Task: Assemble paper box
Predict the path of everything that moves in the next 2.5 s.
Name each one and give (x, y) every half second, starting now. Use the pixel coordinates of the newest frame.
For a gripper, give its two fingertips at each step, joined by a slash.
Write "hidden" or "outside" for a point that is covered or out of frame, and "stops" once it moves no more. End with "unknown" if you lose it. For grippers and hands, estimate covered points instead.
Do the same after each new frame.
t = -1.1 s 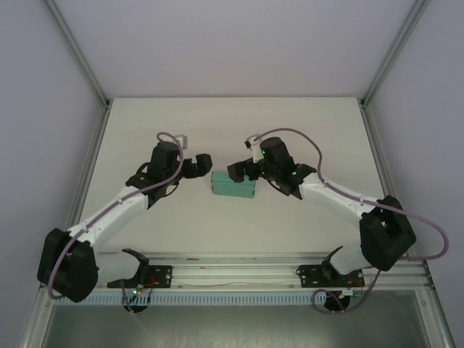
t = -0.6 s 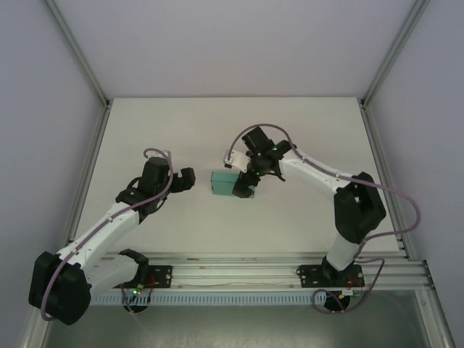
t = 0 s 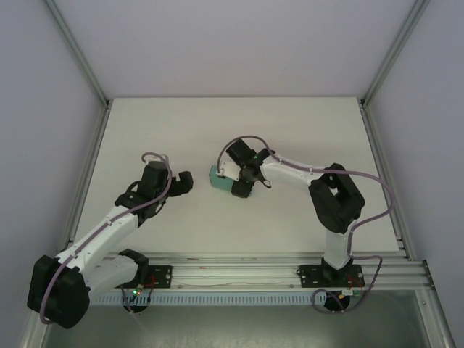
teal paper box: (231, 181) (236, 167) (240, 164) stops
robot's left gripper: (163, 179)/(188, 176) (161, 181)/(186, 177) (160, 185)/(185, 181) (177, 184)/(199, 183) (135, 159)/(162, 151) (124, 170)/(149, 162)
robot's right gripper: (234, 191)/(235, 174) (240, 168)/(241, 157) (244, 178)/(242, 158) (242, 181)/(246, 154) (293, 139)/(319, 136) (315, 161)/(340, 165)

